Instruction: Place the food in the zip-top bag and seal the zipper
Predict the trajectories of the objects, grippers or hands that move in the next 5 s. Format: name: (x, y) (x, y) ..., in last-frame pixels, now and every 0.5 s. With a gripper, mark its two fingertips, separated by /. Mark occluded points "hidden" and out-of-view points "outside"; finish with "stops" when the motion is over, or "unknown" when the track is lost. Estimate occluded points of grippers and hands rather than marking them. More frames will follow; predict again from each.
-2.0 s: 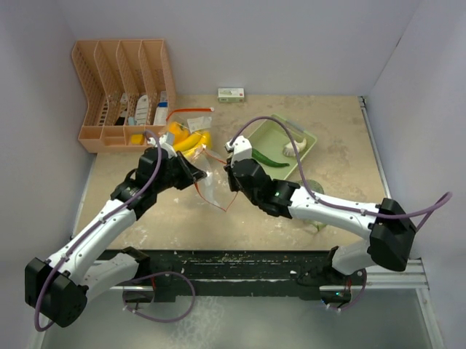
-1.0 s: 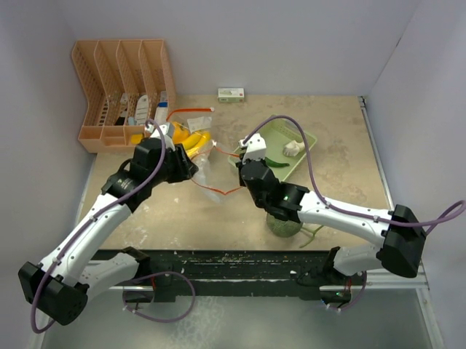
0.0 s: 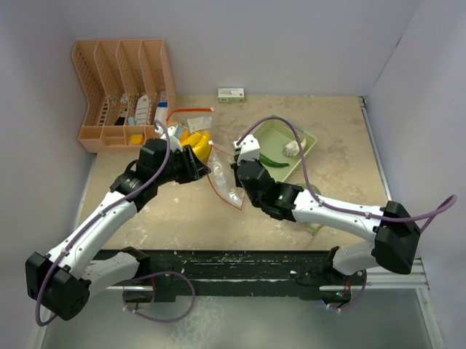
clear zip-top bag with orange zipper: (225, 175) (224, 175) (222, 177) (211, 181) (202, 182) (200, 183) stops
green netted melon: (306, 201) (294, 210) (290, 211) (295, 209) (297, 207) (295, 208) (294, 209) (274, 203) (269, 196) (284, 193) (291, 193)
robot's left gripper: (203, 171)/(210, 170) (209, 171)/(210, 171) (207, 174)/(207, 174) (193, 177)/(193, 177) (190, 180)/(190, 180) (183, 170)/(183, 170) (189, 174)/(189, 174) stops
robot's right gripper: (238, 163)/(238, 163) (238, 163)/(238, 163) (242, 163)/(243, 163) (241, 165)/(246, 164) (232, 176)/(256, 165) (274, 205)/(300, 207) (284, 205)/(311, 213) (257, 202)/(279, 203) (266, 202)/(289, 206) (272, 224)/(294, 229) (272, 204)/(293, 211)

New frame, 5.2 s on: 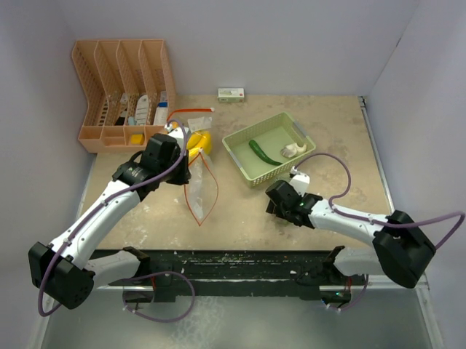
green netted melon: (291, 193) (294, 191) (284, 191) (252, 171) (217, 174) (207, 184) (206, 189) (212, 183) (210, 189) (208, 198) (210, 198)
robot's left gripper: (190, 175)/(190, 175) (190, 176)/(190, 176) (189, 176)/(189, 176) (194, 177)/(194, 177) (195, 176)/(195, 176) (193, 177)/(193, 177) (191, 175)/(191, 175) (195, 177)/(195, 177) (199, 176)/(199, 176) stops
robot's right gripper: (272, 206)/(289, 211) (279, 208)/(280, 209) (276, 192)/(276, 192) (245, 173)/(246, 173) (211, 185)/(211, 185) (207, 204)/(207, 204) (211, 221)/(212, 221) (217, 209)/(217, 209) (210, 199)/(210, 199) (202, 192)/(214, 181) (228, 197)/(241, 192)

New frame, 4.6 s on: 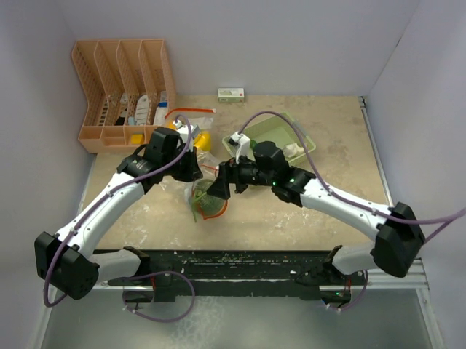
clear zip-top bag with orange zipper: (200, 187) (201, 187) (202, 187) (202, 186) (202, 186) (209, 181) (217, 175) (216, 168) (214, 167) (209, 177) (210, 177)
green netted melon: (209, 198) (210, 197) (211, 196) (210, 195) (209, 193) (216, 187) (224, 181) (218, 176) (215, 180) (211, 188) (208, 190)
robot's left gripper: (202, 175)/(202, 175) (202, 176)/(202, 176) (203, 176)/(203, 176) (203, 176)/(203, 176) (204, 176)/(204, 176) (198, 171)/(198, 171) (195, 172)/(195, 172) (192, 171)/(192, 171) (190, 156)/(190, 156) (178, 169)/(178, 169) (189, 164)/(189, 164)
robot's right gripper: (208, 190)/(222, 180) (234, 207)/(245, 202) (229, 207)/(239, 203) (224, 202)/(232, 200) (225, 196)/(227, 195) (232, 180)/(232, 180) (233, 164)/(234, 164) (243, 165)/(243, 165) (245, 149)/(245, 149) (246, 159)/(262, 151) (246, 135)/(265, 131)

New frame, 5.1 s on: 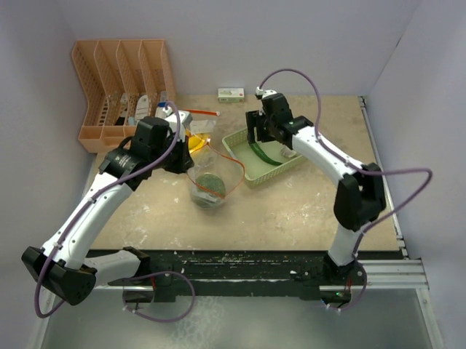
clear zip-top bag with orange zipper: (212, 177) (213, 178) (213, 179) (213, 179) (213, 180) (213, 181) (213, 182) (213, 184) (214, 185) stops
green cucumber: (263, 154) (264, 154) (264, 154) (269, 138) (244, 142) (220, 157) (212, 174) (220, 184) (221, 186) (223, 190) (222, 191)
robot's left gripper: (193, 163)/(193, 163) (197, 164)/(197, 164) (197, 165)/(197, 165) (196, 167)/(196, 167) (196, 167)/(196, 167) (197, 169)/(197, 169) (197, 170)/(197, 170) (197, 170)/(197, 170) (198, 171)/(198, 171) stops
robot's right gripper: (249, 137)/(268, 134) (250, 144)/(266, 140) (255, 144)/(260, 143) (261, 126)/(263, 126) (241, 129)/(243, 127) (208, 155)/(208, 151) (200, 163)/(200, 159) (202, 173)/(208, 146) (241, 101)/(268, 95) (274, 144)/(297, 146) (284, 148)/(299, 149)

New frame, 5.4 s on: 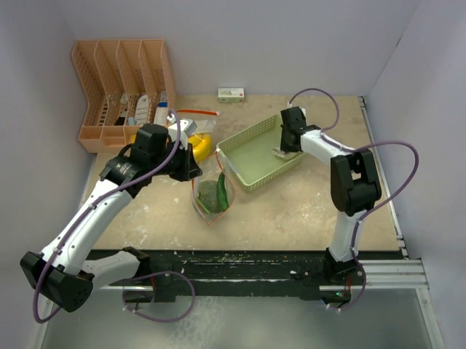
clear zip-top bag with orange zipper: (213, 188) (213, 188) (213, 188) (213, 188) (213, 186) (212, 188) (211, 190) (211, 190) (215, 188) (225, 187) (222, 198)
green netted melon: (210, 197) (210, 197) (211, 197) (211, 197) (211, 196) (211, 197) (211, 198) (210, 198) (214, 195) (225, 196) (222, 209)
green cucumber: (222, 192) (222, 192) (223, 191) (223, 190) (224, 189) (223, 189) (221, 190) (221, 191) (222, 193) hidden (218, 181)
white garlic bulb: (285, 153) (265, 138) (233, 165) (218, 186) (215, 203) (214, 207) (213, 207) hidden hidden hidden hidden
robot's left gripper: (201, 172)/(201, 172) (202, 172)/(202, 172) (203, 172)/(203, 172) (204, 172)/(204, 172) (204, 173)/(204, 173) (204, 172)/(204, 172) (208, 165)/(208, 165) (211, 161)/(211, 161) (207, 161)/(209, 161) (163, 154)/(188, 166) (174, 155)/(193, 181)
robot's right gripper: (287, 149)/(287, 149) (269, 134)/(269, 134) (231, 151)/(231, 151) (209, 185)/(214, 179) (221, 177)/(239, 164) (216, 196)/(233, 182) (199, 203)/(216, 187) (200, 190)/(222, 181) (217, 183)/(217, 183) (225, 181)/(225, 181) (224, 188)/(224, 188)

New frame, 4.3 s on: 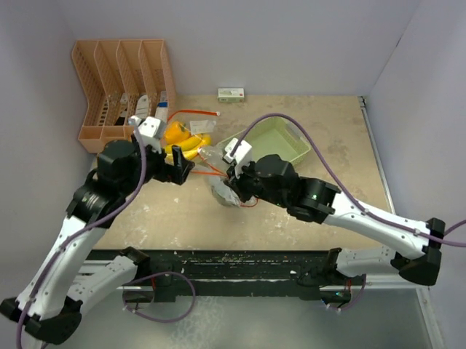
clear zip-top bag with orange zipper: (226, 182) (222, 193) (226, 204) (232, 216) (234, 222) (232, 224) (229, 222) (221, 208) (214, 196) (220, 206) (217, 197)
green netted melon: (227, 190) (222, 204) (227, 216) (235, 228) (239, 234) (237, 236) (232, 234) (219, 217) (208, 202) (219, 217) (212, 204)
green cucumber: hidden (217, 180) (222, 187) (229, 198) (231, 205) (230, 207) (228, 204) (224, 194) (220, 186) (216, 196) (220, 187)
robot's left gripper: (167, 153)/(192, 162) (163, 158)/(185, 183) (187, 175)/(195, 209) (197, 181)/(195, 220) (205, 175)/(201, 212) (214, 174)/(207, 205) (216, 182)/(211, 200) (218, 190)/(218, 190) (215, 174)/(215, 174) (214, 179)/(214, 179) (213, 179)/(213, 179)
robot's right gripper: (225, 180)/(225, 179) (228, 184)/(229, 184) (237, 190)/(237, 190) (248, 195)/(248, 195) (249, 209)/(249, 208) (246, 210)/(245, 209) (243, 208)/(243, 208) (243, 203)/(243, 200) (240, 203)/(250, 169) (209, 182)/(217, 161) (217, 168)/(219, 156)

